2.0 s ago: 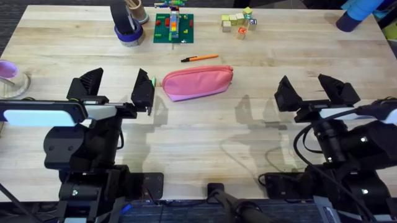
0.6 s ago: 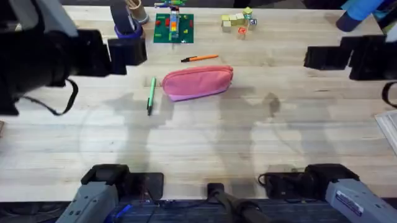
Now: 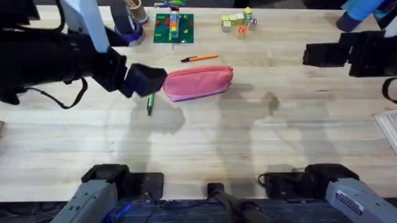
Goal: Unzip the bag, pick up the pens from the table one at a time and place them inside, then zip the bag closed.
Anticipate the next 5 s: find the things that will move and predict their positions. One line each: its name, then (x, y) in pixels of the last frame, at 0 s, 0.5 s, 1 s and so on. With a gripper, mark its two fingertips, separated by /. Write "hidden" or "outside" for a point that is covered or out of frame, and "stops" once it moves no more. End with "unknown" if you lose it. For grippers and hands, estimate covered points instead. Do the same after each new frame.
robot's left gripper: (130, 43)/(161, 67) (145, 39)/(166, 76) (158, 60)/(167, 91) (165, 63)/(172, 90) (174, 69)/(180, 92) (172, 72)/(174, 79) (173, 76)/(173, 76) stops
robot's right gripper: (309, 54)/(350, 53) (309, 53)/(350, 53) (307, 54)/(348, 54) (307, 54)/(348, 54) (307, 54)/(348, 54) (307, 54)/(348, 54) (298, 57)/(335, 52) (288, 72)/(317, 45) (275, 75)/(289, 39) (270, 66)/(277, 34) (269, 65)/(275, 33)

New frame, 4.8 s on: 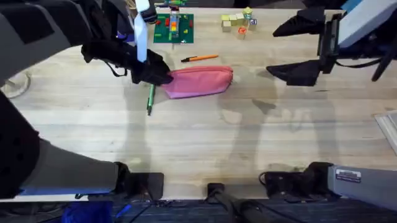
pink zippered pencil pouch: (198, 82) (198, 82) (198, 82) (198, 82) (198, 82) (198, 82) (197, 82) (197, 81) (200, 78) (205, 77) (200, 84)
robot's right gripper: (269, 65)/(275, 33) (269, 65)/(275, 33) (263, 72)/(268, 45) (251, 74)/(253, 48) (237, 83)/(237, 59) (232, 81)/(232, 61) (230, 73)/(230, 70) (231, 71)/(231, 70) (235, 63)/(235, 63) (241, 60)/(241, 60) (229, 66)/(229, 66)

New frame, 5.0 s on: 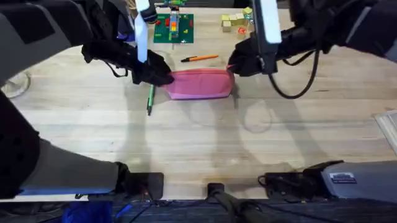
robot's left gripper: (174, 77)/(174, 77) (174, 77)/(174, 77) (174, 77)/(174, 77) (174, 77)/(174, 77) (174, 77)/(174, 78) (170, 67)/(177, 88) (161, 53)/(171, 79) (160, 55)/(170, 83) stops
robot's right gripper: (229, 66)/(229, 66) (192, 70)/(191, 70) (172, 66)/(172, 66) (184, 81)/(183, 48) (201, 77)/(203, 39) (205, 84)/(209, 50) (205, 70)/(213, 41) (205, 65)/(213, 37) (211, 52)/(211, 52) (210, 62)/(210, 62) (206, 72)/(206, 72)

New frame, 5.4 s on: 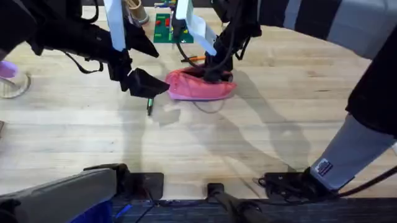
green pen: (151, 96) (151, 96) (151, 96) (151, 96) (151, 96) (151, 96) (151, 96) (151, 96) (151, 95) (148, 92) (144, 82)
robot's left gripper: (159, 56)/(169, 83) (159, 56)/(169, 83) (160, 62)/(169, 88) (130, 64)/(153, 80) (125, 70)/(151, 83) (136, 80)/(159, 93) (140, 88)/(161, 100) (139, 89)/(161, 101) (151, 95)/(153, 95) (152, 95)/(152, 95) (144, 80)/(144, 80)
robot's right gripper: (203, 78)/(203, 73) (202, 90)/(203, 67) (205, 75)/(209, 46) (221, 49)/(234, 18) (229, 37)/(248, 9) stops

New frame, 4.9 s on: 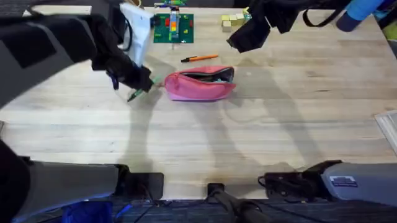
green pen: (144, 89) (143, 56) (187, 43) (215, 42) (218, 56) (214, 74) (205, 80) (202, 82) stops
robot's left gripper: (146, 87)/(146, 87) (141, 56)/(141, 56) (190, 32)/(190, 32) (218, 42)/(218, 42) (219, 58)/(219, 58) (216, 77)/(216, 77) (201, 84)/(201, 84) (197, 74)/(204, 94) (195, 70)/(203, 91) (173, 38)/(186, 64) (142, 38)/(158, 62)
robot's right gripper: (229, 37)/(248, 9) (232, 37)/(252, 11) (260, 34)/(285, 7) (279, 28)/outside (280, 35)/(310, 8) (280, 35)/(310, 8) (280, 35)/(310, 8) (280, 35)/(310, 8) (280, 35)/(310, 7) (280, 29)/(311, 1) (254, 12)/outside

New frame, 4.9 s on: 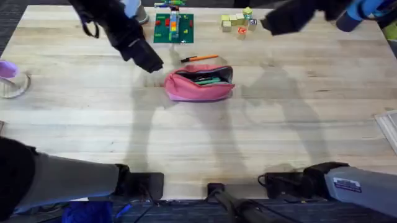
robot's left gripper: (146, 39)/(162, 63) (137, 39)/(152, 62) (137, 39)/(153, 62) (136, 40)/(151, 63) stops
robot's right gripper: (263, 17)/outside (219, 4)/outside outside (215, 18)/outside (216, 28)/(240, 10) (215, 27)/(238, 8) (220, 22)/(244, 4) (220, 40)/(238, 22) (214, 52)/(225, 31) (208, 65)/(216, 47) (204, 62)/(212, 47)

